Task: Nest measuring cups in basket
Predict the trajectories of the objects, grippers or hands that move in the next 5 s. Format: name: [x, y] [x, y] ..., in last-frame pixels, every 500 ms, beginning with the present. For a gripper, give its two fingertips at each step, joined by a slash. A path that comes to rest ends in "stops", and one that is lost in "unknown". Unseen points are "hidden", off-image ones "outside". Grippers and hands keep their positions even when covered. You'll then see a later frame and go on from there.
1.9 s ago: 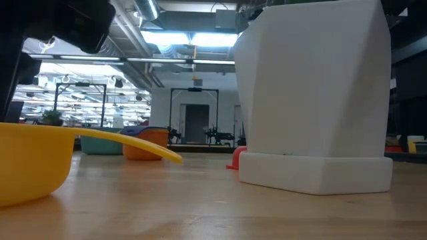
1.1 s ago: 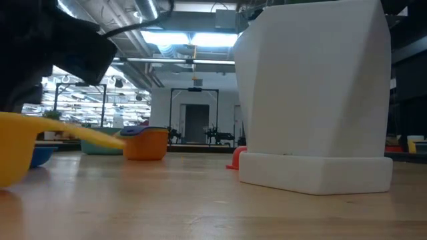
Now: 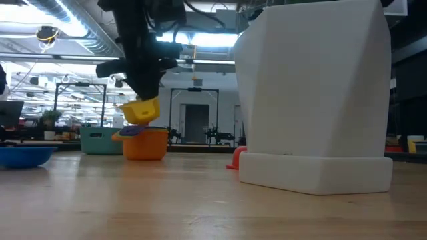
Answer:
yellow measuring cup: [141, 111] [141, 111] [147, 131] stops
robot's left gripper: [154, 109]/[154, 109] [154, 110]/[153, 110] [156, 109]/[151, 111] [174, 101]/[171, 102] [180, 90]/[178, 90] [180, 86]/[178, 85] [181, 86]/[178, 85] [181, 85]/[179, 85] stops
robot's right gripper: [349, 15]/[338, 28] [345, 10]/[335, 24] [345, 10]/[335, 24] [345, 10]/[335, 24] [356, 19]/[346, 33] [416, 74]/[410, 83] outside outside outside outside outside

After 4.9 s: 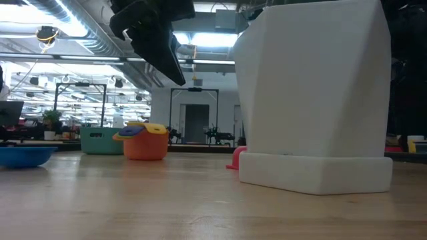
teal measuring cup: hidden hidden hidden hidden hidden hidden [217, 54] [179, 82] [169, 97] [167, 94] [163, 97]
robot's left gripper: [183, 84]/[181, 83] [184, 84]/[182, 83] [184, 84]/[182, 83] [174, 48]/[172, 46] [144, 39]/[142, 36] [136, 68]/[133, 66] stops
robot's right gripper: outside outside outside outside [387, 78]/[385, 78] [287, 64]/[286, 63] [212, 43]/[212, 42] [173, 76]/[172, 74] [162, 86]/[162, 85] [162, 84]/[161, 83] [160, 91]/[160, 90]

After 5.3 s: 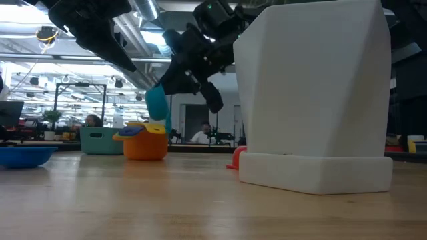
teal measuring cup: [158, 105] [153, 127] [153, 127] [153, 127] [153, 127] [151, 127] [147, 127] [147, 127] [146, 127] stops
robot's left gripper: [136, 69]/[133, 67] [136, 69]/[133, 67] [123, 80]/[121, 76] [100, 107]/[99, 104] [97, 140]/[96, 140] [118, 143]/[119, 143] [129, 139]/[130, 139] stops
robot's right gripper: [156, 96]/[155, 94] [157, 97]/[154, 92] [168, 83]/[166, 78] [192, 113]/[190, 110] [185, 128]/[183, 126] [173, 132]/[171, 130] [160, 123]/[157, 121] [176, 104]/[175, 101] [176, 134]/[175, 133] [159, 139]/[158, 137] [169, 130]/[167, 129]

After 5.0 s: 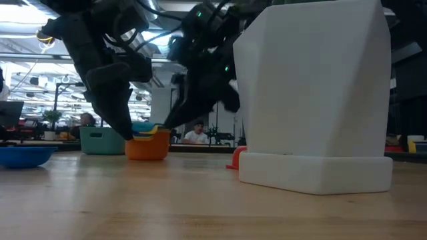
robot's right gripper: [169, 130]/[167, 129] [206, 90]/[204, 89] [218, 92]/[214, 90] [261, 86]/[250, 85] [325, 91]/[306, 95] [335, 125]/[313, 128] [333, 127]/[311, 136] [333, 136]/[310, 139] [330, 158]/[306, 155] [321, 181]/[300, 174] [317, 182]/[299, 176]

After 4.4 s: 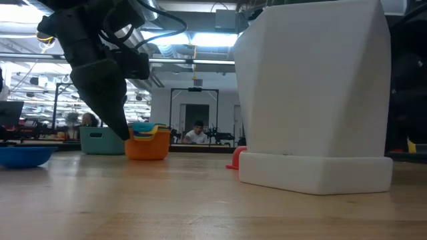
robot's right gripper: [325, 180]/[303, 173] [317, 182]/[299, 176] [316, 182]/[300, 176] [316, 183]/[301, 177] [314, 182]/[300, 176] [289, 169]/[284, 162] [289, 170]/[283, 164] [287, 171]/[281, 166] [282, 169]/[274, 165] stops

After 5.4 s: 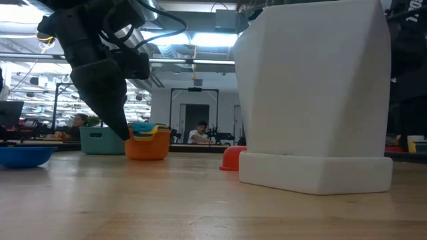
white faceted planter: [315, 97] [315, 97] [315, 97] [313, 97] [309, 98] [306, 98] stops
robot's right gripper: [276, 156]/[268, 153] [267, 124]/[263, 122] [267, 122]/[262, 120] [267, 117]/[261, 117] [258, 104]/[254, 105] [254, 106]/[252, 105] [252, 99]/[250, 99] [244, 78]/[246, 80] [244, 78]/[246, 80] [246, 82]/[245, 84] [255, 97]/[249, 104]

